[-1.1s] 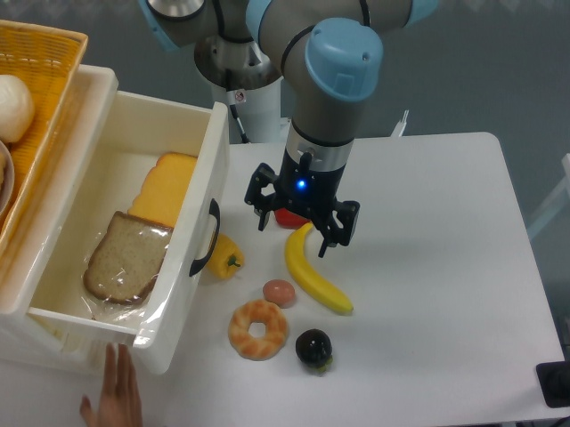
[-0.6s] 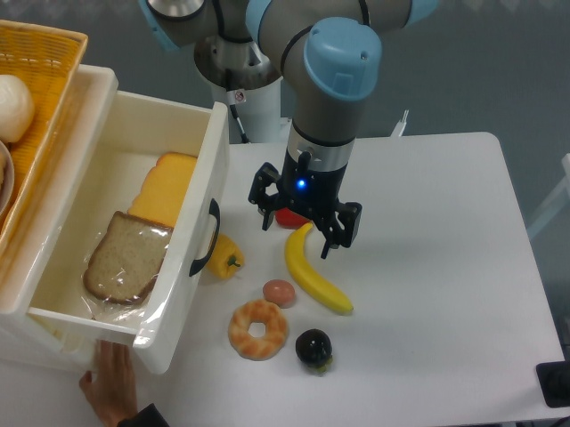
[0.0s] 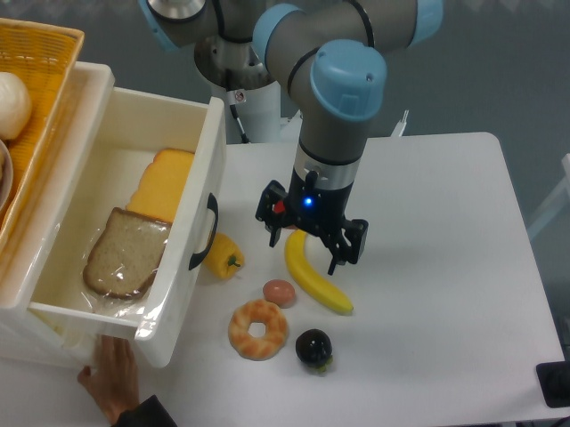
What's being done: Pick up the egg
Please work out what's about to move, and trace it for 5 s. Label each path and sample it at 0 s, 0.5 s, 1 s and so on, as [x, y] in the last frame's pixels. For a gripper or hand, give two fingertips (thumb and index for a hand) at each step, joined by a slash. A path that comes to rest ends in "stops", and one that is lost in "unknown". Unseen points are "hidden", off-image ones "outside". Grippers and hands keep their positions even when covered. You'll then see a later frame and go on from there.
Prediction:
human hand: [85, 367]/[102, 328] [88, 367]/[101, 327] [93, 422]/[102, 376] outside outside outside outside outside outside outside outside
gripper: [329, 268]/[275, 242] [329, 285]/[279, 257] [318, 295]/[281, 257] [300, 295]/[274, 253] [294, 302]/[276, 258] [290, 310]/[275, 266] [288, 312]/[274, 269] [285, 308]/[273, 265] [283, 302]/[275, 272] [286, 295]/[281, 277] [287, 294]/[282, 279]

